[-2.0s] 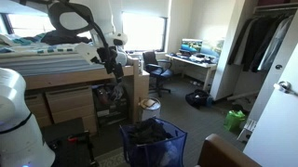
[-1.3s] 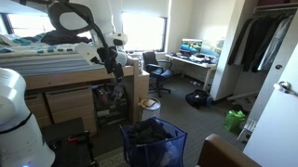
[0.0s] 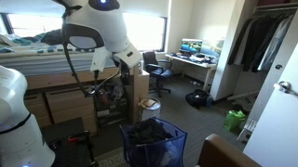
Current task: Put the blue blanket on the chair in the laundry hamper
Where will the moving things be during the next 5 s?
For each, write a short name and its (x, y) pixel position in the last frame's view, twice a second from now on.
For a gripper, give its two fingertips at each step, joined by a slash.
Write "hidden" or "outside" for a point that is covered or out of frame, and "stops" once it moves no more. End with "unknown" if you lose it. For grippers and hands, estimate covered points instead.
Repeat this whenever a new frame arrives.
gripper: (129, 84)/(130, 69) (149, 92)/(154, 76) (164, 116)/(173, 98) (165, 143)/(179, 125) (159, 163)/(176, 146) outside/(178, 154) outside outside outside outside outside

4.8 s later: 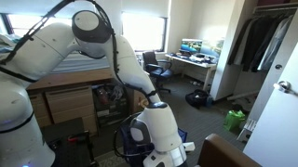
blue blanket: hidden hidden (179, 156) (179, 149) (178, 141) (178, 132) (172, 114) (167, 102) (162, 103) (159, 110) (159, 115)
gripper: outside outside (179, 145)/(181, 145) (173, 127)/(174, 126) (174, 125)/(176, 124) (180, 99)/(181, 98) (174, 83)/(175, 82) (167, 73)/(167, 72) (162, 70)/(162, 69) (163, 85)/(164, 84) (164, 91)/(164, 90)

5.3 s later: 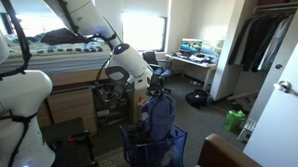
blue blanket: (158, 118) (156, 121) (154, 125) (153, 127) (153, 130) (153, 131) (152, 132) (152, 133) (152, 135) stops
gripper: (163, 95)/(163, 94) (159, 100)/(160, 99) (154, 104)/(155, 103) (156, 109)/(156, 108) (157, 113)/(158, 113) (158, 114)/(158, 113) (155, 115)/(155, 114) (153, 118)/(153, 118) (150, 125)/(151, 124) (149, 127)/(149, 126) (149, 125)/(152, 121)

